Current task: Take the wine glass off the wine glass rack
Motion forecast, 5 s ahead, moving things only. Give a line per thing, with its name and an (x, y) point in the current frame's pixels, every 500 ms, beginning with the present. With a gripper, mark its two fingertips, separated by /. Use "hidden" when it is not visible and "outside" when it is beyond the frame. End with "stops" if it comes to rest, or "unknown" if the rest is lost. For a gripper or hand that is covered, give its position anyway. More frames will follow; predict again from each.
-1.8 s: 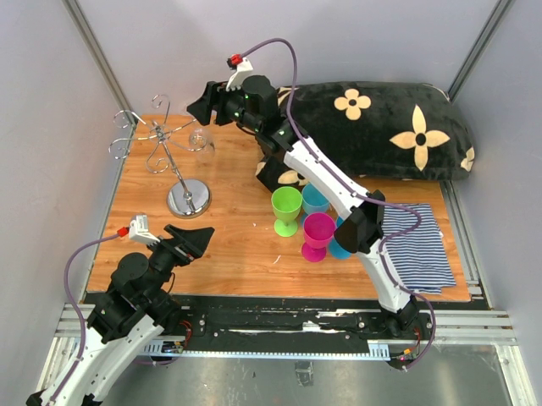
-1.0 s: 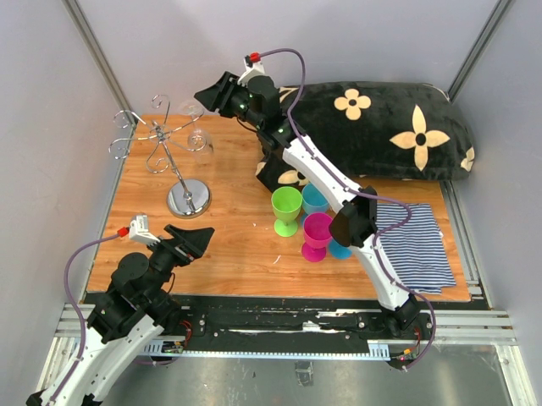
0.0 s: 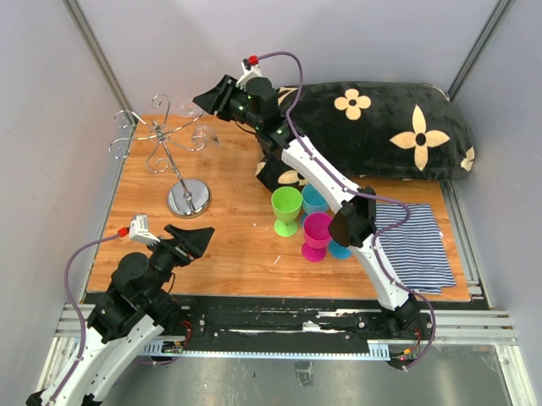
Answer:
clear wine glass: (203, 132) (202, 132) (199, 131) (198, 130) (195, 124) (207, 119) (212, 123) (212, 125) (210, 127) stops
robot's left gripper: (195, 235)/(211, 227) (195, 235)/(211, 227) (195, 235)/(211, 227) (195, 236)/(211, 228) (195, 236)/(211, 227) (195, 236)/(211, 227) (195, 236)/(211, 227) (194, 236)/(211, 227) (196, 234)/(212, 225) (200, 228)/(218, 221) (203, 227)/(221, 220)
robot's right gripper: (196, 100)/(203, 103) (197, 101)/(202, 103) (196, 102)/(200, 104) (198, 103)/(200, 104) (198, 104)/(199, 105) (201, 103)/(202, 103) (205, 105)/(206, 105) (206, 110)/(207, 110) (204, 112)/(205, 113) (204, 114)/(205, 114) (200, 109)/(200, 109)

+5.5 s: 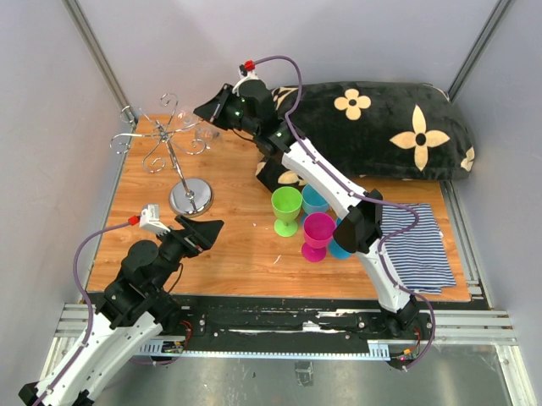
clear wine glass: (202, 129) (202, 117) (217, 108) (237, 105) (258, 122) (265, 159) (256, 179) (248, 199) (239, 206) (236, 207) (235, 210)
robot's left gripper: (204, 227)/(221, 220) (202, 227)/(220, 220) (201, 227)/(219, 220) (204, 225)/(221, 218) (211, 219)/(223, 214) (222, 211)/(226, 210) (228, 206)/(229, 207) (228, 203)/(229, 203) (234, 209)/(234, 208) (233, 214)/(233, 214) (235, 219)/(236, 220)
robot's right gripper: (197, 111)/(197, 111) (197, 97)/(198, 97) (211, 87)/(212, 88) (233, 82)/(233, 83) (254, 99)/(255, 100) (264, 136)/(264, 137) (251, 161)/(252, 161) (239, 184)/(239, 184) (238, 190)/(239, 190) (237, 205)/(240, 203) (239, 210)/(239, 210)

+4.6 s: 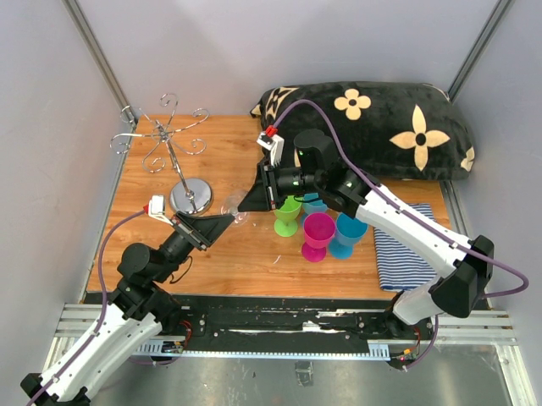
clear wine glass: (236, 207) (235, 211) (234, 207) (249, 220) (266, 235) (270, 234) (274, 233) (281, 240) (285, 243) stops
robot's left gripper: (233, 214)/(233, 214) (237, 221)/(238, 222) (240, 229)/(240, 229) (252, 272)/(252, 272) (251, 280)/(251, 280) (250, 282)/(250, 283) (245, 255)/(247, 282) (225, 226)/(239, 253) (195, 217)/(213, 222) (196, 218)/(214, 218) (190, 213)/(210, 212)
robot's right gripper: (238, 209)/(240, 208) (239, 210)/(239, 210) (245, 205)/(255, 194) (267, 192)/(281, 184) (267, 210)/(274, 207) (271, 219)/(271, 219) (276, 219)/(276, 218) (276, 243)/(276, 242) (279, 247)/(279, 246) (276, 248)/(278, 244) (272, 237)/(288, 215)

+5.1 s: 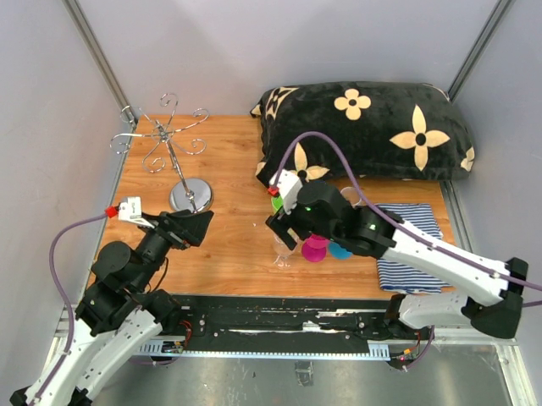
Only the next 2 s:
robot's left gripper: (190, 210)/(211, 209) (197, 205)/(223, 206) (224, 193)/(245, 206) (203, 138)/(236, 145) (122, 112)/(161, 103)
robot's right gripper: (276, 230)/(294, 205) (337, 181)/(373, 168) (360, 176)/(399, 169) (383, 167)/(421, 167) (388, 146)/(429, 144)

